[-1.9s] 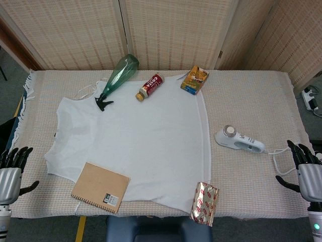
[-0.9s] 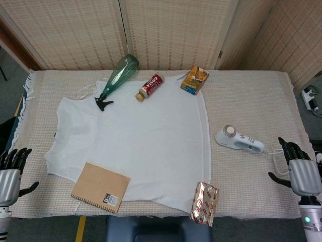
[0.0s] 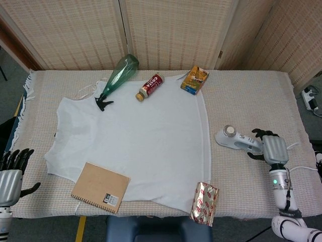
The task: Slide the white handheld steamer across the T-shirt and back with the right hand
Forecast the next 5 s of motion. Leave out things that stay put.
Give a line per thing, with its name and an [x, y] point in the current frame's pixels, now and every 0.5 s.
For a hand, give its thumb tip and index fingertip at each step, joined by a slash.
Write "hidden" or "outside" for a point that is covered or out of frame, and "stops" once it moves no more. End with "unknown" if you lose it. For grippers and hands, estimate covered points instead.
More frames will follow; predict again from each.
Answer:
white handheld steamer: [239, 141] [239, 141] [239, 141] [237, 142] [224, 139] [200, 135] [184, 137] [179, 138] [195, 132] [197, 127] [180, 133]
left hand: [40, 183]/[34, 150] [41, 183]/[35, 150] [40, 184]/[34, 150] [42, 183]/[37, 150] [74, 165]/[78, 144] [113, 159]/[119, 146] [124, 163]/[130, 147] [126, 166]/[133, 147] [126, 167]/[133, 149] stops
right hand: [248, 153]/[252, 131] [242, 146]/[246, 134] [241, 144]/[243, 135] [238, 146]/[241, 136] [227, 142]/[229, 132] [204, 138]/[205, 128] [187, 139]/[187, 129] [181, 140]/[180, 130] [196, 135]/[197, 125] [199, 130]/[198, 120] [182, 136]/[181, 126]

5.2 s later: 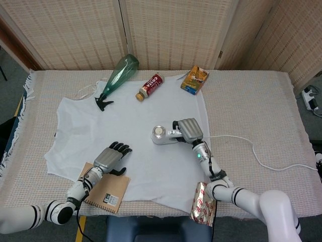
white handheld steamer: [173, 135] [190, 127] [192, 127] [183, 142] [200, 152] [191, 143] [180, 143] [203, 136] [228, 130] [238, 140] [238, 140]
left hand: [126, 168]/[132, 150] [125, 169]/[132, 151] [126, 169]/[132, 151] [126, 169]/[133, 152] [126, 170]/[132, 152] [127, 169]/[133, 151] [126, 170]/[132, 152] [126, 169]/[132, 151] [122, 164]/[126, 144] [104, 157]/[103, 133] [65, 151]/[64, 126]
right hand: [175, 138]/[174, 129] [192, 130]/[193, 120] [194, 130]/[194, 120] [186, 144]/[185, 134] [203, 155]/[201, 145] [195, 147]/[193, 137] [183, 145]/[182, 136] [206, 138]/[205, 128] [229, 133]/[230, 121] [238, 144]/[242, 119] [253, 149]/[259, 117]

